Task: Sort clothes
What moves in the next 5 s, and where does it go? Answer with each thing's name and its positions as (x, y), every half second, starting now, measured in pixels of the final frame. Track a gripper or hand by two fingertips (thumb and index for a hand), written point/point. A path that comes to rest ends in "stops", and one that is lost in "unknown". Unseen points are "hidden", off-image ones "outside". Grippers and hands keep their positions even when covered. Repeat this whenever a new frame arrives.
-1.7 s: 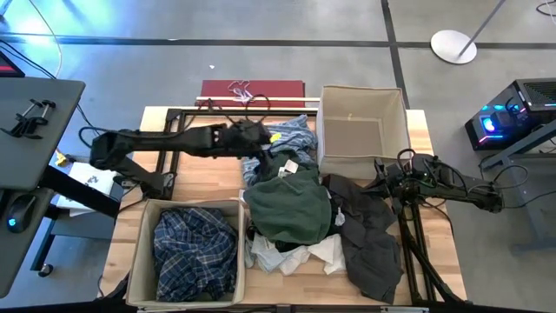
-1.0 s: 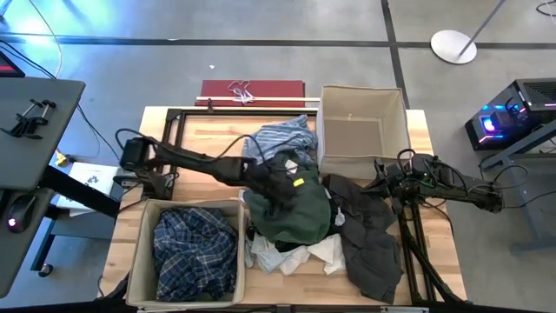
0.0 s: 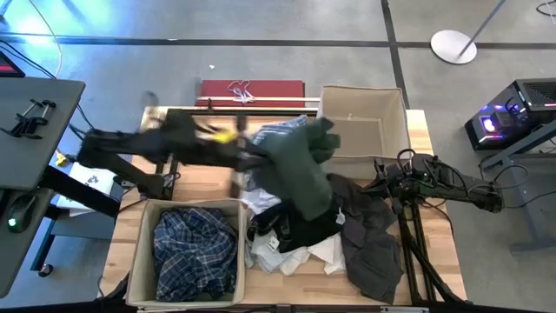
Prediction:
dark green garment: (295, 163) (261, 188) (228, 213) (209, 240) (195, 254) (196, 252) (196, 251) (192, 256) stops
robot's left gripper: (280, 160)/(280, 160) (170, 173)/(170, 173) (225, 206)/(225, 206) (193, 245)/(193, 245) (173, 250)/(173, 250) (187, 248)/(188, 250) (181, 241)/(188, 248) (206, 223)/(211, 229) (194, 255)/(197, 260) (209, 230)/(211, 237) (221, 186)/(225, 193)

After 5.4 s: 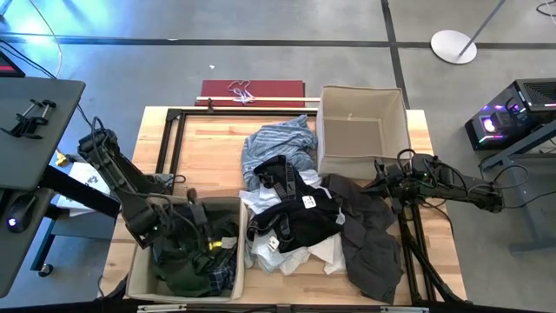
plain black garment: (295, 223) (295, 223) (295, 223) (295, 223) (294, 223) (294, 223) (295, 211) (304, 213) (311, 219) (299, 227) (240, 244)
robot's left gripper: (231, 208)/(233, 214) (238, 219)/(239, 224) (241, 210)/(243, 216) (244, 203)/(245, 208) (242, 200)/(244, 205) (242, 200)/(244, 205) (262, 224)/(262, 230) (288, 223)/(288, 232) (307, 193)/(309, 213) (301, 220)/(301, 221) (234, 217)/(234, 217)
robot's right gripper: (360, 192)/(360, 192) (374, 172)/(374, 172) (375, 155)/(375, 155) (330, 177)/(330, 177) (314, 220)/(311, 208) (308, 222)/(307, 219) (302, 192)/(302, 192) (312, 213)/(312, 213) (310, 214)/(310, 214) (313, 202)/(314, 194) (329, 214)/(330, 195)

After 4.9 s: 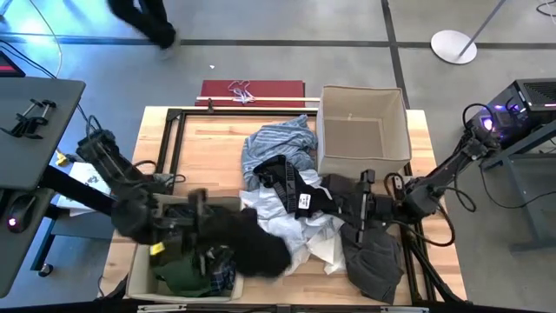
plain black garment: (246, 243) (214, 251) (199, 249) (200, 238) (196, 238) (197, 237) (199, 236) (202, 232) (206, 222) stops
robot's left gripper: (244, 236)/(244, 237) (205, 242)/(205, 242) (197, 222)/(197, 222) (208, 241)/(212, 247) (192, 240)/(197, 250) (214, 248)/(217, 258) (207, 249)/(208, 261) (219, 206)/(223, 218) (228, 186)/(233, 201) (184, 223)/(189, 234) (169, 218)/(176, 229)
robot's right gripper: (329, 211)/(331, 192) (326, 214)/(328, 196) (326, 214)/(327, 196) (323, 209)/(325, 192) (320, 202)/(324, 185) (310, 229)/(307, 214) (289, 205)/(289, 190) (297, 199)/(300, 190) (296, 181)/(297, 180) (310, 183)/(310, 183) (312, 183)/(312, 183)

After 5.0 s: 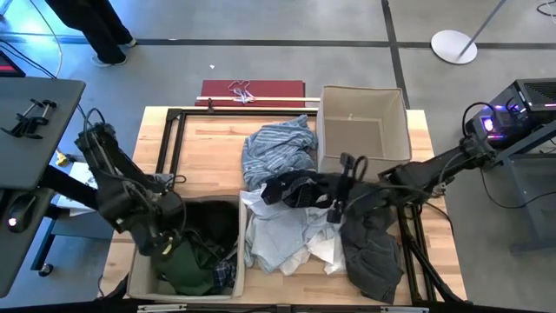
black garment with gray waistband: (300, 189) (327, 191) (306, 208) (316, 216) (310, 209) (288, 198) (219, 194) (179, 229) (170, 251) (187, 252) (202, 252)
wire basket: hidden hidden hidden hidden hidden hidden hidden hidden (40, 33) (36, 45) (33, 54)
human hand: outside outside outside outside outside outside outside outside (37, 23)/(47, 24) (34, 36)/(44, 35) (32, 46)/(42, 44)
robot's left gripper: (169, 218)/(176, 229) (216, 180)/(221, 195) (281, 199)/(281, 213) (328, 201)/(329, 218) (328, 206)/(329, 210) (295, 195)/(295, 195) (216, 186)/(216, 187) (168, 228)/(168, 229) (186, 242)/(186, 242) (194, 240)/(194, 240) (203, 265)/(203, 265)
robot's right gripper: (312, 183)/(312, 183) (329, 180)/(329, 180) (316, 199)/(316, 198) (308, 207)/(308, 206) (309, 223)/(308, 220) (339, 247)/(332, 227) (344, 251)/(337, 230) (343, 249)/(337, 229) (342, 249)/(336, 228) (337, 241)/(332, 220) (337, 241)/(332, 220)

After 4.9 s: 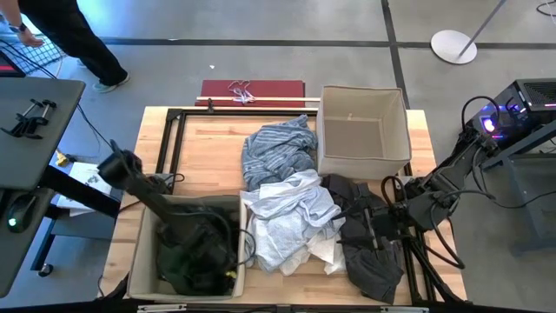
black garment with gray waistband: (202, 253) (205, 246) (207, 242) (207, 242) (212, 246) stops
dark gray garment: (367, 238) (367, 238) (367, 238) (367, 238) (364, 237) (340, 237) (314, 220) (291, 227) (295, 233) (296, 240) (260, 210)
wire basket: (33, 54) (34, 54) (35, 55) (36, 55) (38, 55) (38, 55) (35, 51) (12, 24) (31, 30) (19, 10) (26, 8)
human hand: (32, 46)/(42, 44) (34, 47)/(44, 45) (36, 47)/(46, 45) (39, 46)/(50, 43) (41, 48)/(53, 46) (42, 49)/(54, 47) (31, 52)/(41, 51) (12, 35)/(21, 33) (28, 25)/(38, 23) outside outside
robot's left gripper: (203, 268)/(203, 268) (194, 239)/(196, 246) (209, 201)/(212, 211) (240, 205)/(245, 216) (255, 210)/(261, 220) (264, 225)/(268, 238) (254, 227)/(259, 242) (283, 218)/(286, 240) (293, 204)/(296, 229) (296, 224)/(295, 231) (266, 221)/(266, 222)
robot's right gripper: (337, 241)/(331, 220) (337, 241)/(332, 221) (333, 239)/(330, 222) (363, 246)/(370, 234) (354, 242)/(358, 237) (345, 222)/(345, 222) (325, 212)/(325, 211) (296, 223)/(296, 223) (292, 228)/(292, 228) (290, 230)/(290, 229) (326, 243)/(319, 224)

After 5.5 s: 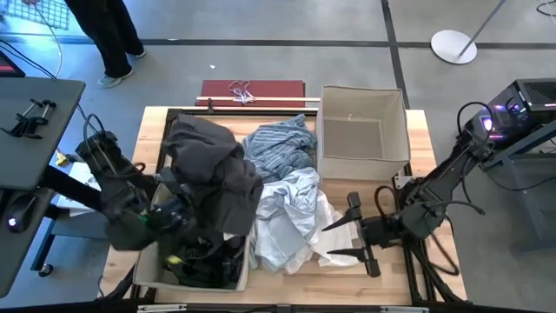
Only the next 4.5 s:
dark gray garment: (215, 172) (210, 211) (199, 233) (211, 245) (206, 239) (210, 243) (199, 237) (192, 231) (190, 227) (189, 226)
beige fabric bin: (195, 239) (195, 239) (197, 241) (203, 248) (202, 247) (202, 246) (195, 242) stops
wire basket: (40, 11) (49, 12) (54, 17) (63, 20) (71, 0) hidden hidden hidden hidden hidden
human hand: (27, 3)/(36, 3) outside (35, 11)/(42, 13) (36, 20)/(44, 23) outside outside outside outside outside outside
robot's left gripper: (225, 180)/(225, 181) (209, 217)/(209, 217) (191, 245)/(191, 245) (196, 243)/(197, 247) (192, 204)/(193, 208) (206, 233)/(206, 234) (192, 215)/(192, 215) (188, 216)/(188, 216) (205, 182)/(205, 182) (199, 191)/(199, 191)

